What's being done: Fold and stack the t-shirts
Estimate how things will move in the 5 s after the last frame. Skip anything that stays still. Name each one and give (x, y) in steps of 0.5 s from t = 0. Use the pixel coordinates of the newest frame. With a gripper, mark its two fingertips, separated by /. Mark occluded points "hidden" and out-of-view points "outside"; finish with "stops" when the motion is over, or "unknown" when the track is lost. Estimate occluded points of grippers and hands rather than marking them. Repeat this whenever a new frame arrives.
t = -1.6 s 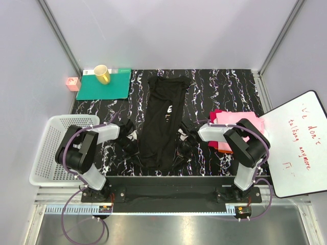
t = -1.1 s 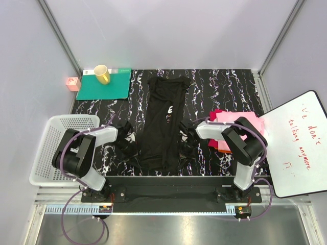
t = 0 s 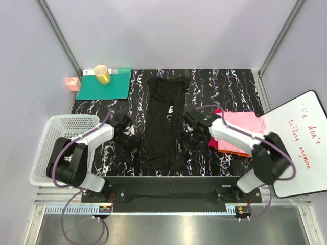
black t-shirt: (165, 123) (165, 123) (165, 123) (165, 123) (165, 123) (166, 114) (166, 109) (168, 107) stops
robot's left gripper: (134, 163)/(148, 157) (136, 169)/(150, 161) (140, 169)/(151, 161) (146, 165)/(146, 165) (144, 160)/(144, 160) (145, 142)/(145, 142) (150, 125)/(150, 125) (155, 111)/(155, 111) (149, 114)/(159, 110) (142, 117)/(157, 112) (136, 124)/(151, 118)
robot's right gripper: (177, 157)/(191, 158) (181, 160)/(193, 164) (177, 162)/(187, 167) (177, 164)/(177, 164) (178, 163)/(178, 163) (174, 145)/(174, 145) (178, 120)/(178, 120) (182, 109)/(182, 109) (180, 108)/(182, 108) (181, 98)/(194, 101) (166, 116)/(179, 118)

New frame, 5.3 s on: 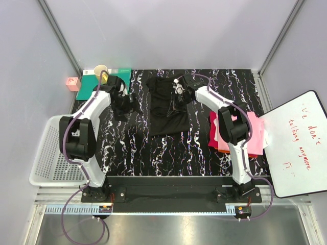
robot's left gripper: (128, 121)/(142, 115) (123, 122)/(138, 116) (120, 122)/(135, 116) (118, 127)/(133, 122) (119, 127)/(134, 121) (119, 128)/(134, 122) (119, 128)/(134, 123) (125, 133)/(139, 127) (139, 134)/(152, 129) (145, 131)/(158, 125) (157, 131)/(157, 131)
robot's right gripper: (168, 116)/(168, 116) (162, 119)/(162, 119) (160, 111)/(160, 111) (163, 97)/(163, 97) (171, 121)/(171, 121) (168, 117)/(168, 117) (166, 109)/(166, 109) (172, 104)/(172, 104) (180, 98)/(193, 103) (182, 124)/(195, 129) (183, 128)/(183, 128)

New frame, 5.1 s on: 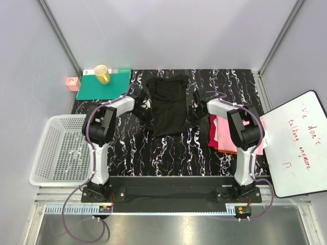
black t-shirt: (169, 106) (169, 122) (165, 126) (167, 115) (168, 112) (168, 106) stops
robot's left gripper: (157, 131)/(157, 131) (150, 148)/(150, 148) (149, 143)/(149, 143) (154, 121)/(154, 121) (154, 105)/(154, 105) (144, 110)/(157, 103) (156, 106)/(159, 106) (177, 113)/(177, 113) (159, 93)/(159, 93) (151, 89)/(151, 89) (163, 95)/(163, 95)
robot's right gripper: (183, 128)/(183, 128) (185, 147)/(185, 147) (183, 143)/(183, 143) (182, 114)/(182, 114) (181, 100)/(181, 100) (173, 87)/(178, 88) (173, 84)/(187, 87) (189, 79)/(205, 81) (196, 86)/(213, 88) (194, 93)/(210, 95) (187, 97)/(202, 100)

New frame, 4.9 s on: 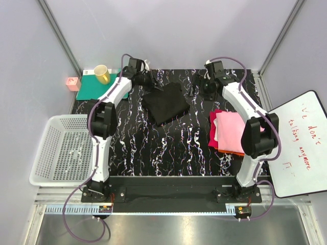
black t-shirt: (167, 104) (166, 104) (165, 104) (165, 103) (165, 104) (170, 108) (181, 119) (195, 121) (211, 120) (219, 130) (227, 127)
robot's left gripper: (162, 90)/(162, 90) (162, 97)/(162, 97) (154, 84)/(154, 84) (152, 82)/(152, 82) (151, 85)/(151, 85) (149, 91)/(149, 91) (148, 98)/(149, 98) (148, 98)/(148, 98) (148, 98)/(148, 98) (149, 99)/(149, 99) (150, 100)/(150, 100)
robot's right gripper: (189, 96)/(204, 99) (186, 101)/(197, 109) (185, 98)/(191, 109) (182, 98)/(187, 111) (177, 105)/(177, 105) (183, 104)/(183, 104) (193, 113)/(193, 113) (199, 104)/(199, 104) (222, 110)/(222, 110) (235, 132)/(235, 132) (247, 126)/(247, 126)

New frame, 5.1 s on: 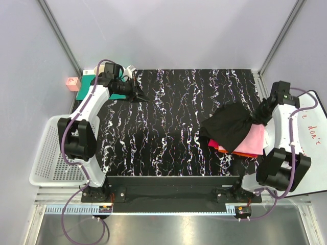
black t-shirt: (228, 127) (232, 126) (234, 129) (235, 128) stops
robot's left gripper: (150, 100)/(150, 100) (150, 101)/(150, 101) (151, 101)/(151, 101) (155, 109)/(162, 105) (189, 122)/(199, 115) (208, 127)/(220, 121) (198, 134)/(212, 128) (211, 134)/(215, 132) (214, 127)/(215, 127) (217, 121)/(223, 119) (198, 129)/(212, 127)
robot's right gripper: (249, 122)/(249, 122) (255, 130)/(255, 130) (255, 134)/(259, 138) (255, 110)/(269, 123) (245, 113)/(258, 125) (239, 107)/(252, 117) (240, 103)/(254, 112) (244, 107)/(248, 110) (245, 115)/(245, 115) (252, 118)/(252, 118) (255, 120)/(255, 120)

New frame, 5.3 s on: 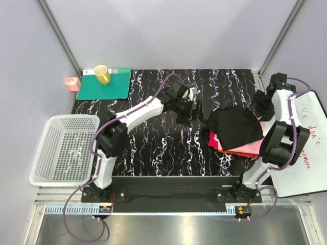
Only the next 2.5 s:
robot's left gripper: (191, 125)/(205, 124) (181, 130)/(195, 130) (178, 132)/(192, 132) (175, 131)/(189, 132) (164, 120)/(179, 124) (115, 124)/(132, 124)
robot's right gripper: (246, 113)/(259, 120) (234, 98)/(241, 104) (212, 115)/(212, 115) (207, 124)/(207, 124) (216, 95)/(225, 103) (233, 104)/(249, 111)

